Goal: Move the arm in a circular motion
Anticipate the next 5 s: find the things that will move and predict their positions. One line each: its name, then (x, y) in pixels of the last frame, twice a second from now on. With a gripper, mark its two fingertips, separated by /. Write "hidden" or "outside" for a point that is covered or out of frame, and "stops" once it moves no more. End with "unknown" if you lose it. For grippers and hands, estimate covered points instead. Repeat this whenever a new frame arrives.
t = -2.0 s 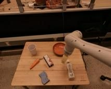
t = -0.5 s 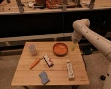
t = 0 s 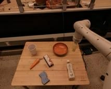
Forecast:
robot's right gripper: (73, 51)/(75, 41) (73, 60)/(77, 50) (71, 72)/(76, 60) (63, 72)/(67, 59) (51, 60)/(53, 49) (44, 49)/(45, 39) (49, 47)/(50, 37) (59, 49)/(61, 39) (71, 53)/(74, 44) (81, 59)/(84, 49) (78, 62)/(81, 51)

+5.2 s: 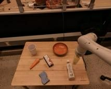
robot's right gripper: (74, 63)/(76, 52) (62, 66)/(64, 53) (50, 65)/(51, 52) (49, 57)/(50, 45) (60, 51)/(60, 40) (71, 47)/(70, 37) (78, 50)/(77, 41) (73, 58)/(74, 48) (61, 67)/(64, 55) (53, 66)/(56, 54) (53, 54)/(54, 43)

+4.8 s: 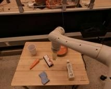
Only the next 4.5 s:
robot's right gripper: (54, 59)/(56, 48) (51, 48)/(51, 38) (53, 42)/(53, 33) (57, 43)/(58, 34) (61, 46)/(63, 37) (71, 54)/(74, 45) (80, 66)/(83, 55) (73, 69)/(78, 58) (61, 70)/(67, 59) (58, 62)/(62, 51)

